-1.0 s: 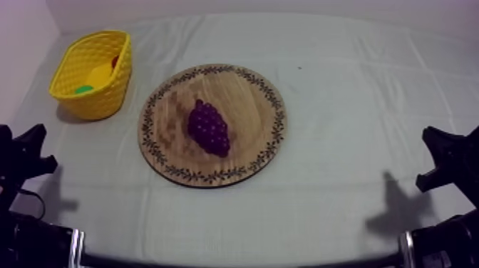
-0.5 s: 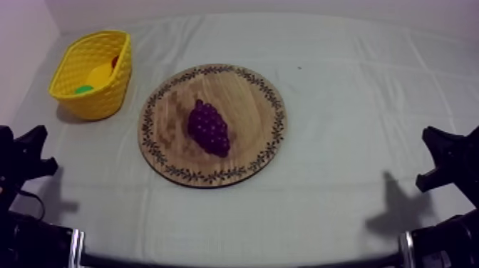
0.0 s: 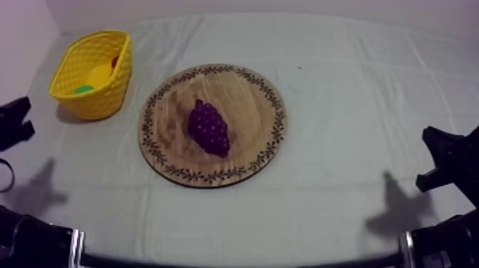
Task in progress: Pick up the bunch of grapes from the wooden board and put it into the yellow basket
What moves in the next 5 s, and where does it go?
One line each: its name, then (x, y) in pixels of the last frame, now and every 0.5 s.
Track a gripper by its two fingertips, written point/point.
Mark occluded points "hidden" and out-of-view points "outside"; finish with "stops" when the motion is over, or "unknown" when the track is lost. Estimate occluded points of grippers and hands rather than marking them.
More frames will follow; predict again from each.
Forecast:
robot's left gripper: (31, 106)/(31, 106) (42, 26)/(42, 26) outside (175, 38)/(175, 38) (170, 53)/(197, 54) (161, 62)/(202, 61) (156, 78)/(210, 80) (162, 107)/(215, 110) (174, 120)/(224, 122) (182, 127)/(230, 131) (188, 125)/(222, 130)

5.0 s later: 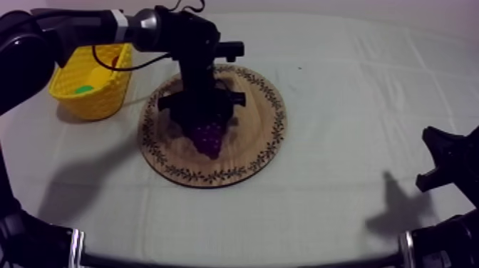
purple bunch of grapes: (206, 132) (155, 108) (97, 56) (70, 37) (80, 58) (100, 72) stops
robot's left gripper: (188, 125)/(222, 130) (152, 107)/(188, 111) (80, 44)/(114, 40) (64, 37)/(93, 33) (75, 56)/(102, 54) (72, 55)/(108, 51) (56, 40)/(92, 32) (32, 16)/(37, 14) (13, 65)/(13, 65) (30, 122)/(30, 122) (34, 128)/(34, 128)

